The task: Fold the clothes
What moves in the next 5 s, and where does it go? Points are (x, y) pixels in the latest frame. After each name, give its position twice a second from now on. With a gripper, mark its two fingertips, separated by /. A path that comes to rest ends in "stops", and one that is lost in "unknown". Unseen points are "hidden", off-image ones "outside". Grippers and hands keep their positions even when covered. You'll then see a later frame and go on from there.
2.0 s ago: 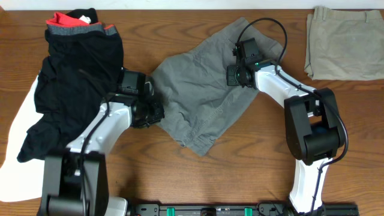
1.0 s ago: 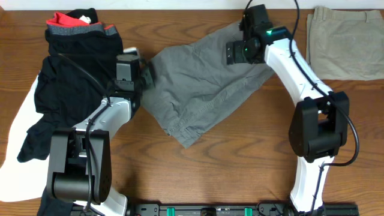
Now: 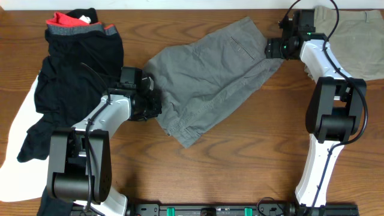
grey shorts: (208, 81) (212, 86) (209, 91) (202, 92) (202, 92) (202, 92) (203, 92) (211, 93) (219, 93) (202, 93) (187, 97)
robot's right gripper: (267, 50)/(283, 51) (282, 70)/(282, 70) (279, 91)/(279, 91) (265, 86)/(277, 90) (261, 65)/(277, 66) (256, 72)/(272, 71) (259, 74)/(259, 74) (279, 78)/(279, 78) (282, 67)/(282, 67) (219, 62)/(219, 62) (176, 78)/(176, 78)

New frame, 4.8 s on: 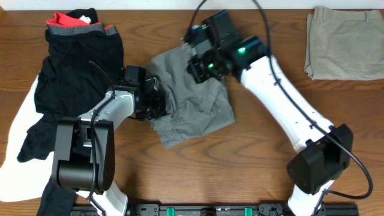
grey shorts: (189, 96) (184, 99) (178, 102) (175, 103) (173, 104) (171, 104) (171, 104) (171, 104) (171, 104) (172, 102) (182, 95)
robot's left gripper: (164, 112)/(164, 112) (162, 113)/(163, 113) (145, 112)/(152, 110) (106, 103)/(113, 98) (99, 102)/(106, 97) (98, 100)/(105, 95) (96, 101)/(103, 96) (96, 101)/(103, 96) (102, 106)/(108, 102) stops
robot's right gripper: (186, 71)/(186, 71) (170, 86)/(170, 86) (169, 86)/(169, 86) (165, 89)/(165, 88) (146, 114)/(157, 101) (161, 115)/(171, 105) (159, 137)/(167, 128) (180, 104)/(192, 98) (193, 91)/(205, 87) (187, 92)/(193, 91) (214, 75)/(214, 75)

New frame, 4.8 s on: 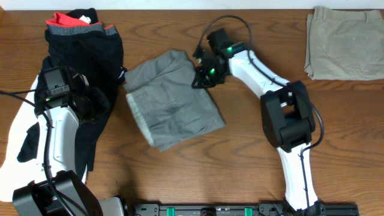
grey shorts: (173, 100) (194, 88) (215, 76) (228, 69) (228, 69) (228, 69) (234, 64) (247, 52) (254, 50) (261, 47) (267, 45)
robot's left gripper: (102, 106)/(108, 102) (102, 106)/(108, 102) (110, 101)/(116, 98) (125, 93)/(131, 91) (122, 91)/(128, 89) stops
robot's right gripper: (194, 86)/(194, 86) (250, 69)/(250, 69) (245, 65)/(258, 73) (251, 66)/(271, 73) (241, 65)/(241, 65) (205, 82)/(205, 82) (211, 90)/(211, 90) (257, 65)/(258, 65) (233, 57)/(253, 47) (226, 69)/(247, 55) (233, 62)/(249, 52)

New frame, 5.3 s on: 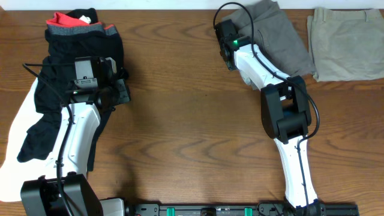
grey shorts: (270, 44) (268, 43) (267, 39) (301, 39) (336, 39) (363, 42) (364, 42) (354, 47) (349, 51) (351, 50) (353, 50)
robot's right gripper: (241, 59)/(249, 54) (252, 54)/(252, 54) (266, 15)/(266, 15) (269, 21)/(270, 20) (344, 13)/(345, 13) outside outside outside (379, 38)/(379, 39) (383, 38)/(383, 39) outside

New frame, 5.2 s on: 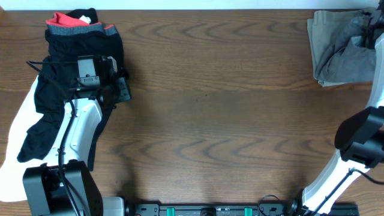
robot's left gripper: (120, 89)/(126, 87) (119, 86)/(126, 85) (119, 86)/(126, 84) (119, 85)/(126, 83) (119, 85)/(126, 83) (119, 85)/(126, 83) (119, 85)/(125, 83) (119, 84)/(126, 83) (114, 85)/(130, 81) (109, 87)/(135, 80) (109, 87)/(135, 80)
robot's right gripper: outside (371, 29)/(370, 31) outside (341, 14)/(343, 14) (330, 28)/(330, 28) (337, 20)/(337, 20) (383, 21)/(383, 21) (379, 45)/(381, 46) outside outside outside

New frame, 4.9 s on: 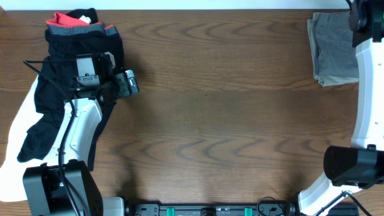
robot's left gripper: (109, 87)/(135, 80) (109, 87)/(135, 79) (109, 87)/(135, 79) (109, 87)/(135, 79) (109, 87)/(135, 79) (109, 87)/(135, 79) (109, 87)/(135, 79) (109, 87)/(135, 79) (109, 87)/(135, 80) (105, 86)/(132, 80) (105, 117)/(132, 111)
robot's right gripper: outside outside (310, 15)/(358, 7) (302, 71)/(344, 65) (284, 110)/(320, 104) (278, 120)/(313, 114) (280, 121)/(313, 117) stops

